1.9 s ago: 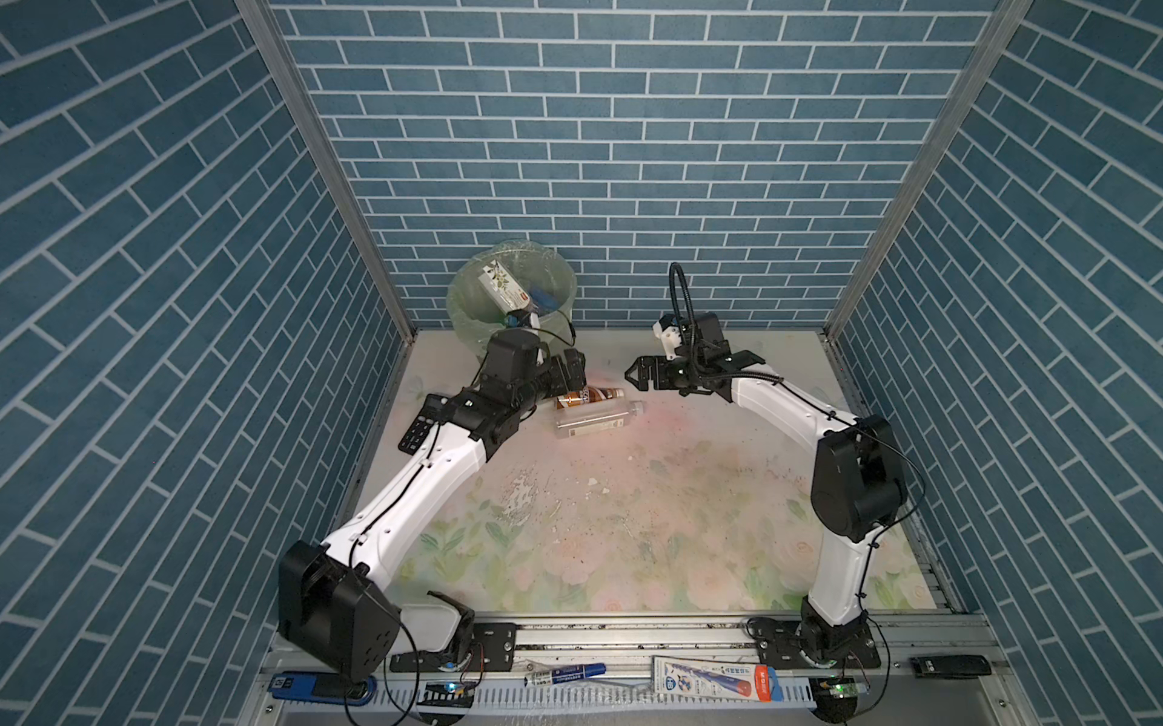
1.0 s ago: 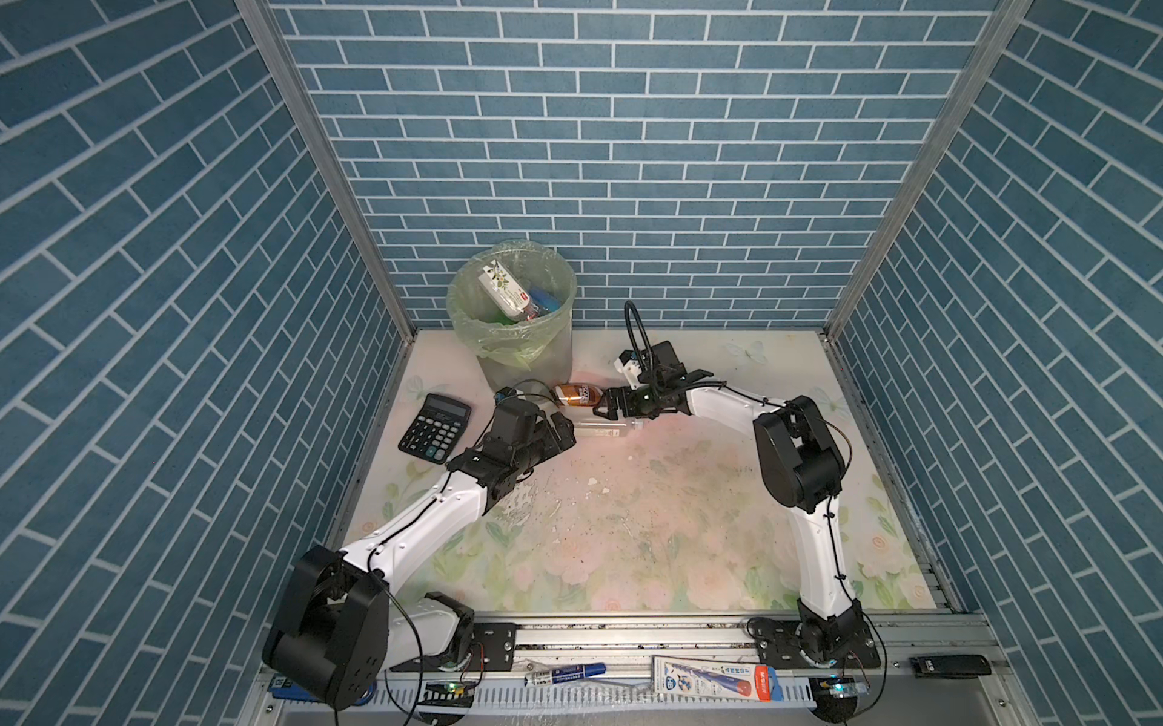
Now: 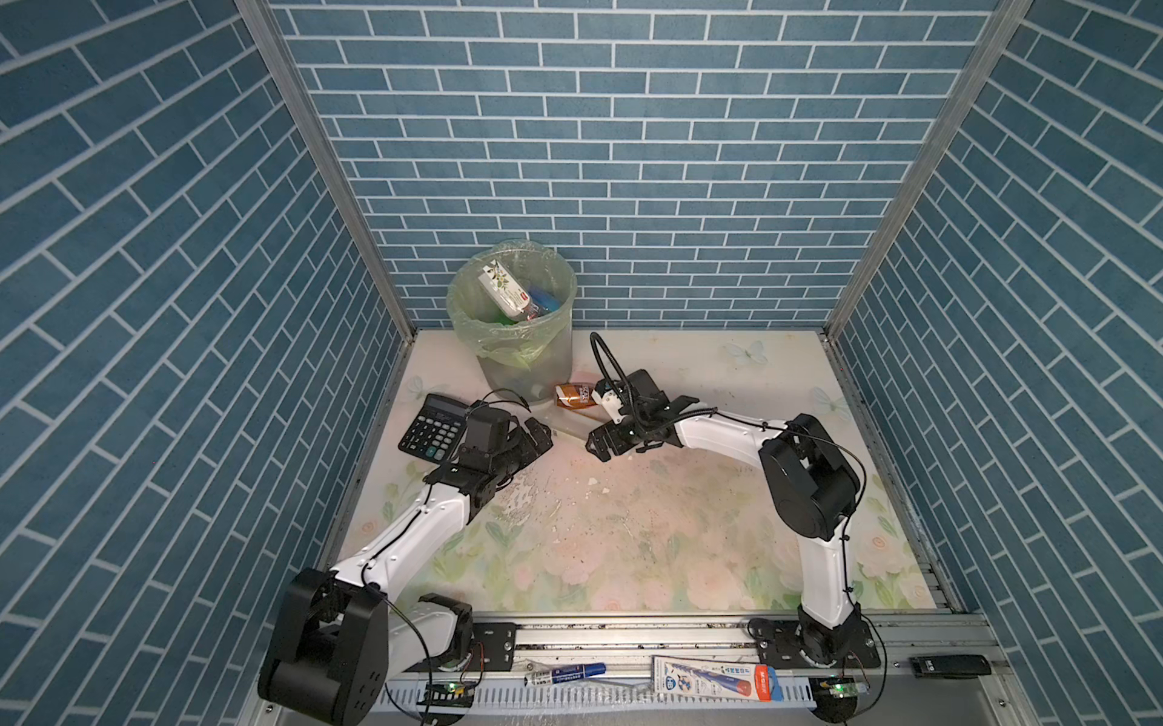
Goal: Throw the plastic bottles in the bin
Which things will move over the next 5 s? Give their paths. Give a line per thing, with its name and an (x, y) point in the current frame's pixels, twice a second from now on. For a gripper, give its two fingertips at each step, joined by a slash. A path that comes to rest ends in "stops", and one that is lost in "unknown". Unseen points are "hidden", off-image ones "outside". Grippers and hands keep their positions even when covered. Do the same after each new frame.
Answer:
clear plastic bottle: (574, 425) (572, 426) (572, 429) (569, 426) (563, 414) (561, 415) (559, 415) (556, 416) (550, 412) (535, 365) (484, 225)
robot's left gripper: (515, 455)/(548, 430) (511, 458)/(542, 431) (505, 460)/(535, 431) (515, 453)/(542, 425) (528, 430)/(555, 403) (536, 418)/(554, 400) (535, 413)/(552, 395) (534, 410)/(552, 394) (533, 401)/(550, 388) (512, 343)/(535, 333) (459, 195)/(492, 187)
robot's right gripper: (587, 449)/(618, 430) (592, 460)/(613, 443) (590, 462)/(608, 447) (585, 456)/(602, 442) (576, 448)/(593, 434) (571, 448)/(587, 435) (568, 448)/(584, 436) (565, 449)/(579, 437) (562, 444)/(582, 426) (573, 411)/(601, 385) (575, 381)/(607, 354)

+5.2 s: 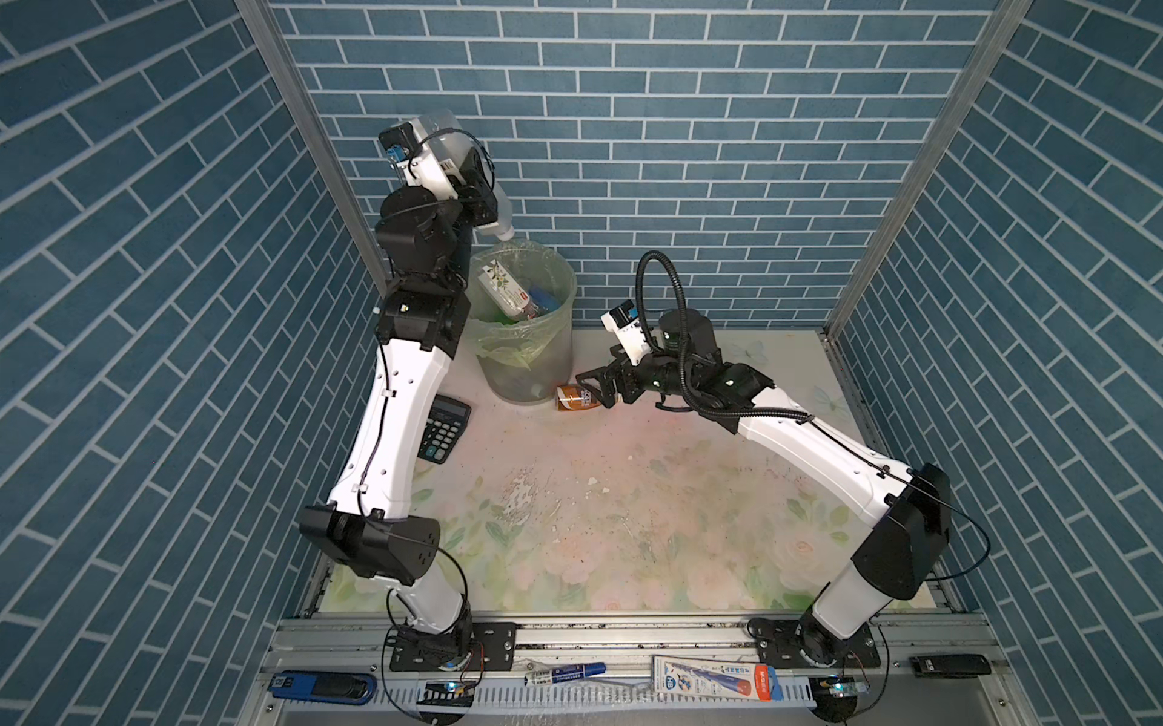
clear plastic bottle: (465, 174) (495, 225) (525, 275) (544, 304) stops
brown plastic bottle: (587, 397) (587, 397) (587, 397) (587, 397) (586, 397) (583, 399) (579, 405) (574, 414) stops
robot's left gripper: (441, 161)/(474, 152) (492, 245)/(530, 225) (471, 204)/(511, 180) (548, 331)/(585, 317) (545, 411)/(580, 396) (538, 419)/(574, 403) (532, 421)/(568, 404) (525, 423)/(561, 404) (520, 429)/(556, 410) (513, 431)/(548, 409) (524, 437)/(555, 412)
robot's right gripper: (579, 377)/(611, 352) (585, 372)/(618, 349) (593, 369)/(627, 351) (620, 368)/(654, 365) (600, 380)/(630, 378) (583, 387)/(611, 385) (584, 405)/(611, 404) (573, 424)/(601, 418) (578, 431)/(604, 420) (574, 439)/(590, 431) (581, 446)/(591, 440)

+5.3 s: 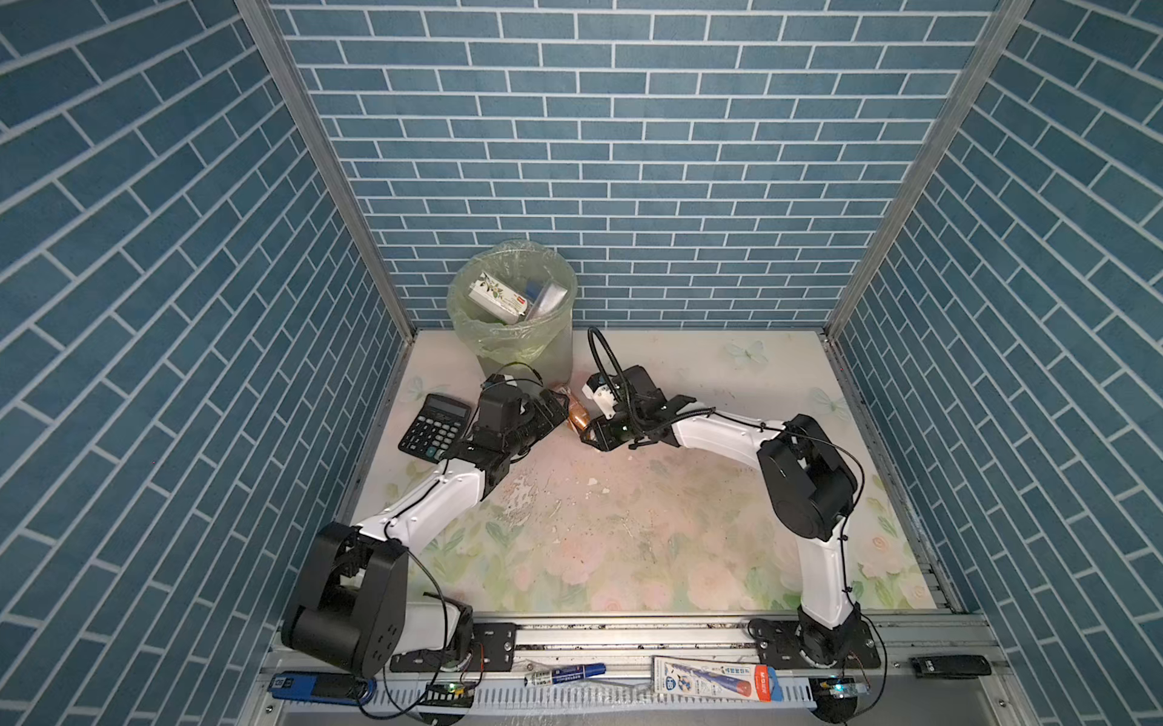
brown plastic bottle: (574, 412) (572, 405) (571, 401) (556, 359) (523, 278) (482, 192) (520, 301) (496, 318) hidden (492, 319) (492, 319)
robot's left gripper: (539, 423)/(567, 398) (547, 399)/(572, 377) (553, 390)/(570, 375) (548, 356)/(566, 345) (501, 255)/(525, 247) (460, 172)/(492, 167) (484, 251)/(527, 238) (466, 225)/(514, 210) (468, 309)/(519, 304) (416, 431)/(465, 413) (425, 444)/(470, 433)
robot's right gripper: (581, 439)/(592, 433) (577, 430)/(586, 425) (574, 426)/(583, 421) (573, 415)/(595, 401) (571, 351)/(602, 330) (576, 332)/(607, 311) (578, 337)/(609, 317) (586, 343)/(616, 328) (646, 346)/(684, 338) (747, 374)/(796, 383) (787, 421)/(837, 433)

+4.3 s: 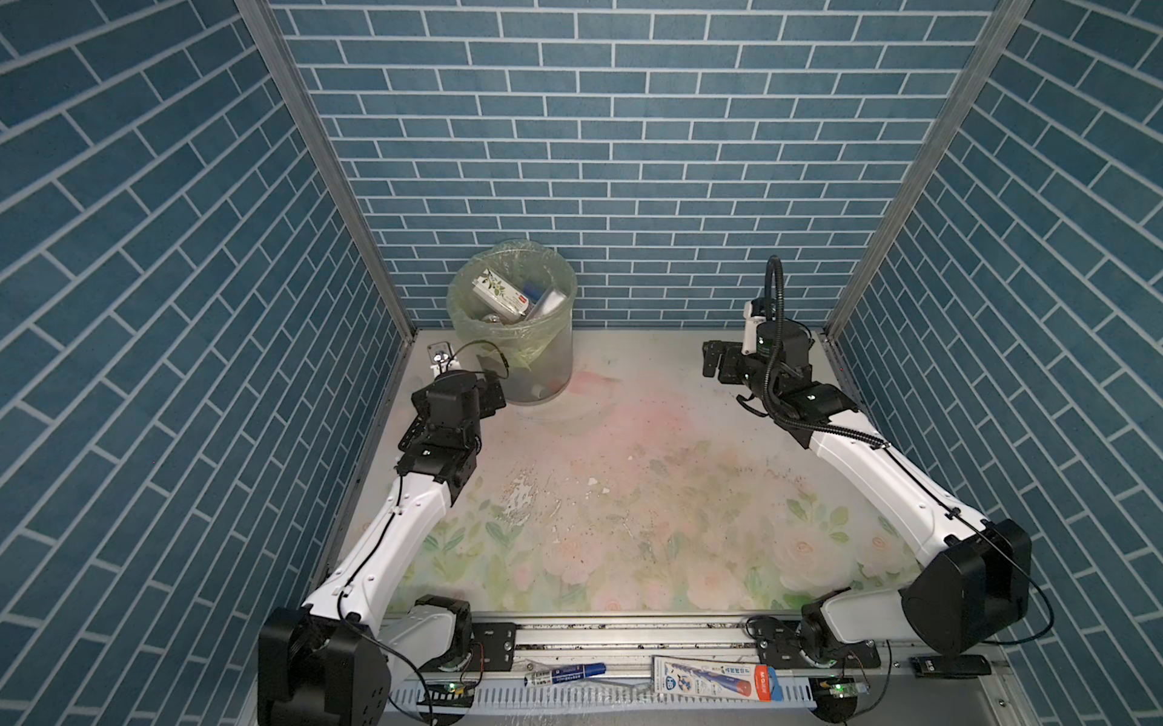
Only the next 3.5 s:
robot's left gripper: (435, 386)/(485, 373) (423, 439)/(468, 426) (433, 432)/(479, 424) (442, 436)/(488, 431) stops
robot's right gripper: (707, 346)/(753, 348) (778, 414)/(828, 425) (793, 424)/(842, 437) (790, 429)/(840, 440) (780, 429)/(828, 438) stops

